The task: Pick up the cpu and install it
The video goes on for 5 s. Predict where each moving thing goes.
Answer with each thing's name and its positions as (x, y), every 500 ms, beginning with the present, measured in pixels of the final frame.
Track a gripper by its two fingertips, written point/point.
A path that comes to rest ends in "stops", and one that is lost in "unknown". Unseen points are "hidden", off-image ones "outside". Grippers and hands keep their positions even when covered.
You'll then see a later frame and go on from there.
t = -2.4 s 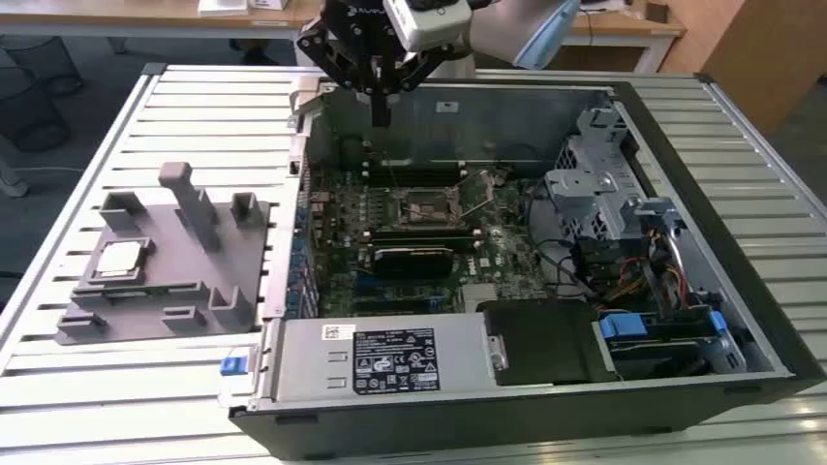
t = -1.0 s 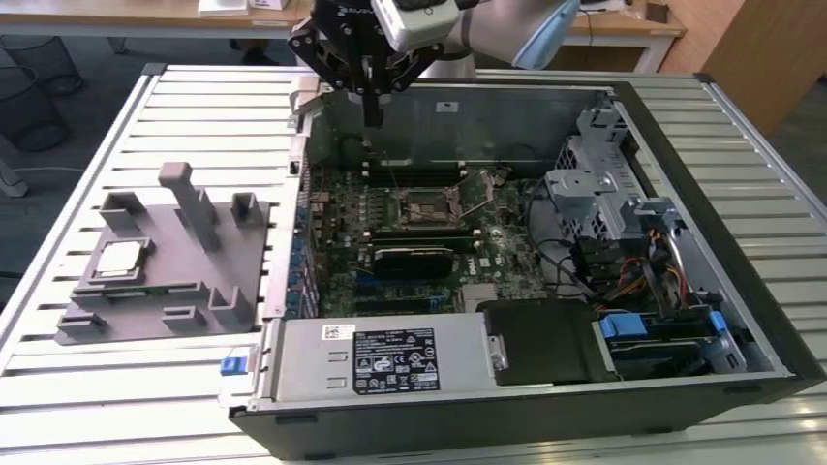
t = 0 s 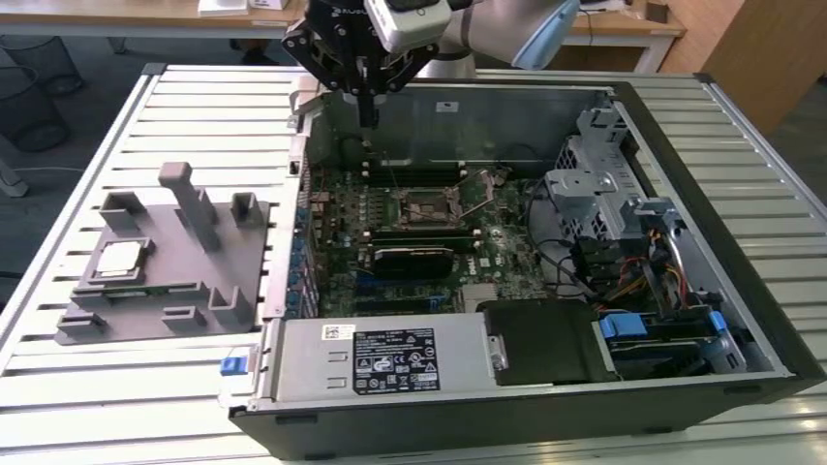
gripper: (369, 132)/(369, 132) (368, 132)/(367, 132) (367, 133)/(366, 133) (365, 133)/(364, 133) (363, 133)/(362, 133) (361, 134)/(361, 134) (360, 134)/(360, 134) (358, 134)/(358, 134) (354, 135)/(354, 135) (350, 135)/(350, 135) (344, 135)/(344, 135)

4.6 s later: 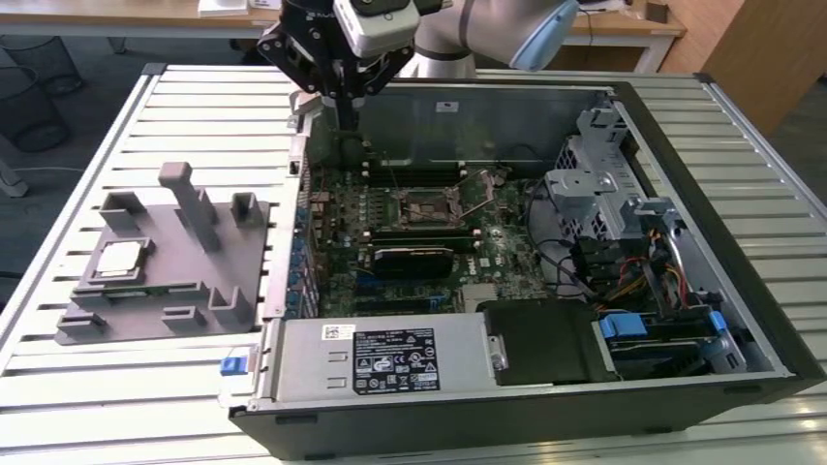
gripper: (349, 135)/(349, 135) (343, 135)/(342, 135) (336, 136)/(335, 136) (329, 136)/(328, 136) (320, 136)/(319, 136) (311, 137)/(310, 137) (303, 137)/(302, 137) (295, 138)/(294, 138) (287, 139)/(286, 139) (280, 139)/(279, 139) (270, 140)/(269, 140)

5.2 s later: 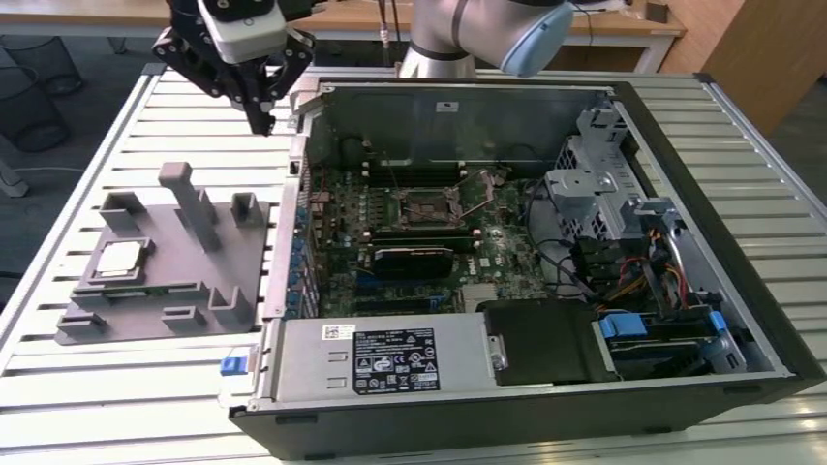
gripper: (265, 140)/(265, 140) (251, 141)/(250, 141) (237, 143)/(236, 143) (224, 146)/(224, 146) (213, 148)/(212, 148) (202, 150)/(201, 150) (192, 152)/(192, 152) (186, 154)/(185, 153) (178, 155)/(177, 155) (168, 156)/(167, 156) (156, 158)/(156, 158)

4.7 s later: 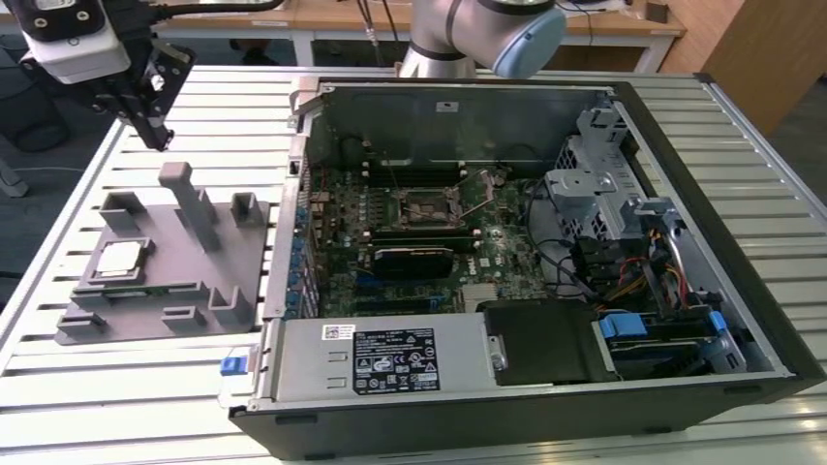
gripper: (164, 156)/(163, 156) (150, 159)/(149, 159) (138, 160)/(138, 160) (135, 162)/(134, 162) (135, 163)/(134, 163) (134, 165)/(134, 165) (122, 167)/(121, 167) (103, 170)/(102, 170) (84, 172)/(84, 172) (69, 174)/(68, 174) (56, 177)/(56, 177)

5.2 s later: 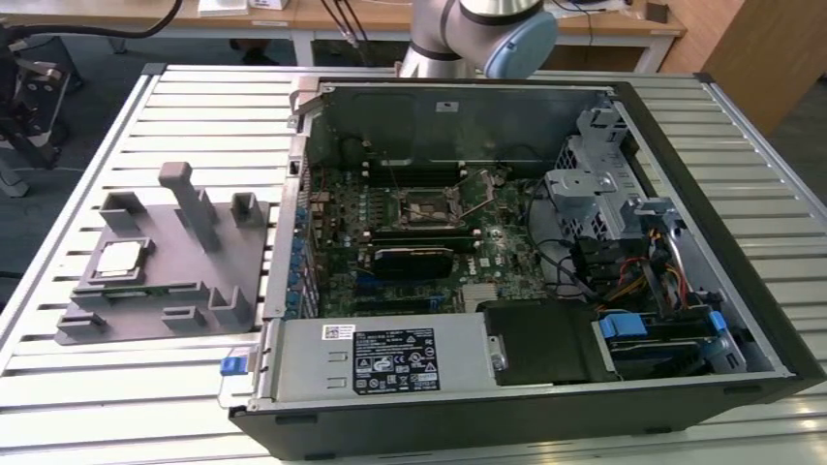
gripper: (52, 177)/(51, 177) (43, 179)/(42, 179) (36, 180)/(35, 180) (36, 184)/(36, 184) (41, 189)/(41, 189) (47, 194)/(46, 194) (51, 202)/(51, 202) (59, 208)/(51, 209) (75, 212)/(44, 216) (83, 216)/(45, 221) (88, 222)/(50, 227)

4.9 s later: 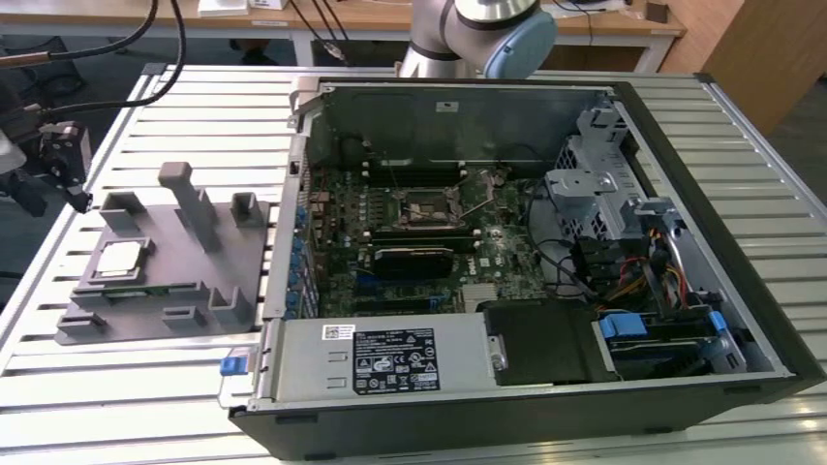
gripper: (87, 221)/(49, 226) (94, 225)/(50, 231) (101, 229)/(51, 236) (105, 234)/(56, 241) (109, 239)/(61, 246) (113, 244)/(65, 251) (116, 248)/(69, 255) (122, 252)/(70, 260) (128, 255)/(71, 264) (131, 260)/(76, 267) (134, 263)/(80, 268)

